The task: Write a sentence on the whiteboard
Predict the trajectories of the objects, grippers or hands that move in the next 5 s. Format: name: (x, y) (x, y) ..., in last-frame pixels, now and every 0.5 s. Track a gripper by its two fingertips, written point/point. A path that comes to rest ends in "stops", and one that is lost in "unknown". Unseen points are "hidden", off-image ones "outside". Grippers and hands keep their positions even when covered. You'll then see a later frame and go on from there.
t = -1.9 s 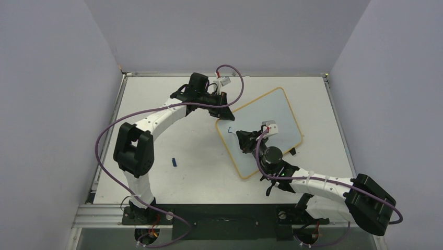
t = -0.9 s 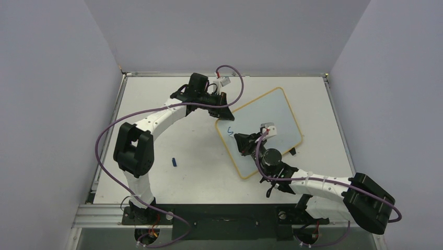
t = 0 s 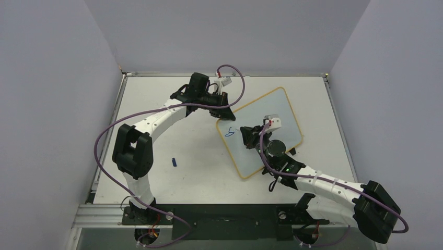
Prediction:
whiteboard marker: (243, 130) (243, 129) (246, 126) (247, 124) (245, 122) (243, 122) (244, 125) (247, 128) (251, 125) (254, 124) (255, 126)
robot's right gripper: (242, 127)/(244, 127) (242, 126)/(244, 126) (242, 125)/(244, 125) (246, 121)/(248, 121) (243, 118)/(245, 118) (242, 118)/(244, 118) (243, 123)/(245, 122) (247, 130)/(249, 130) (249, 121)/(251, 121) (253, 119)/(256, 119) (254, 122)/(256, 122)

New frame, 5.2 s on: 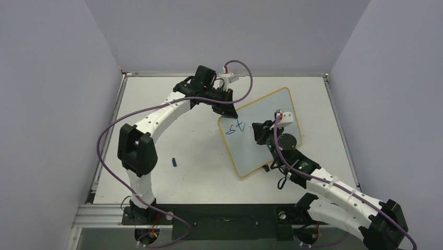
robot's right gripper: (254, 123)/(256, 123) (253, 124)/(255, 124) (251, 121)/(253, 120) (249, 118)/(251, 118) (247, 119)/(249, 119) (248, 124)/(250, 124) (249, 122)/(252, 122) (249, 116)/(251, 116) (251, 116)/(253, 116) (255, 125)/(257, 125) (252, 118)/(254, 118)

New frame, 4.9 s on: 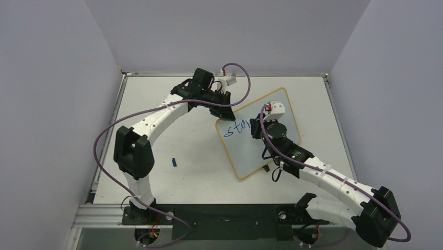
whiteboard marker: (253, 122) (256, 116) (259, 119) (263, 119) (267, 115) (266, 112) (263, 110) (264, 115) (266, 114) (265, 110) (268, 117)
robot's right gripper: (252, 119)/(254, 119) (255, 113)/(257, 113) (257, 117)/(259, 117) (259, 120)/(261, 120) (268, 110)/(271, 110) (265, 109)/(267, 109) (260, 108)/(262, 108) (262, 112)/(264, 113) (265, 112)/(267, 113) (264, 107)/(266, 108) (266, 115)/(268, 115)

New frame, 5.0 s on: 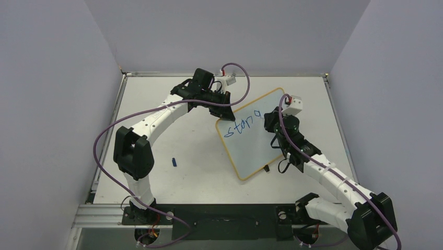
whiteboard marker: (268, 117) (264, 120) (268, 109) (273, 108) (272, 110) (274, 109) (272, 108) (271, 108) (273, 110) (276, 108) (277, 105)
robot's right gripper: (266, 115)/(268, 115) (262, 117)/(264, 118) (265, 106)/(267, 106) (273, 105)/(275, 105) (270, 108)/(272, 108) (273, 107)/(275, 107) (270, 105)/(272, 106) (269, 106)/(271, 106) (271, 111)/(273, 112) (275, 108)/(277, 108) (277, 104)/(279, 104)

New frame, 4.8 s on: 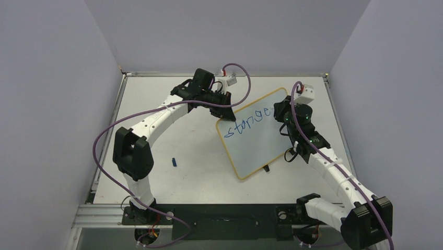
whiteboard marker: (277, 106) (276, 104) (275, 103) (278, 112) (278, 110) (277, 104) (280, 100) (287, 107) (279, 125) (268, 135) (261, 141)
robot's right gripper: (276, 104)/(278, 105) (276, 101)/(278, 101) (274, 101)/(276, 101) (277, 110)/(279, 111) (277, 108)/(279, 109) (275, 99)/(277, 99) (278, 97)/(280, 98) (289, 104)/(291, 104) (277, 124)/(279, 124) (264, 133)/(266, 132) (259, 137)/(261, 137)

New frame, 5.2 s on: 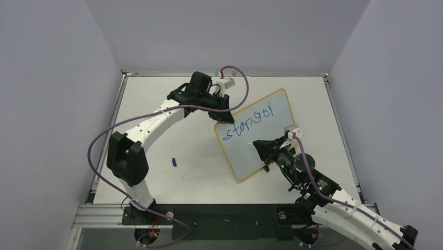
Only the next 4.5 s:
whiteboard marker: (257, 144) (248, 150) (247, 149) (248, 148) (244, 147) (242, 144) (242, 143) (241, 143) (241, 145) (242, 147)
robot's right gripper: (254, 141)/(256, 141) (245, 148)/(247, 147) (245, 147)/(247, 146) (246, 146)/(248, 145) (243, 145)/(245, 144) (240, 142)/(242, 141) (240, 140)/(243, 139) (240, 141)/(242, 140) (240, 142)/(242, 141) (241, 145)/(243, 145)

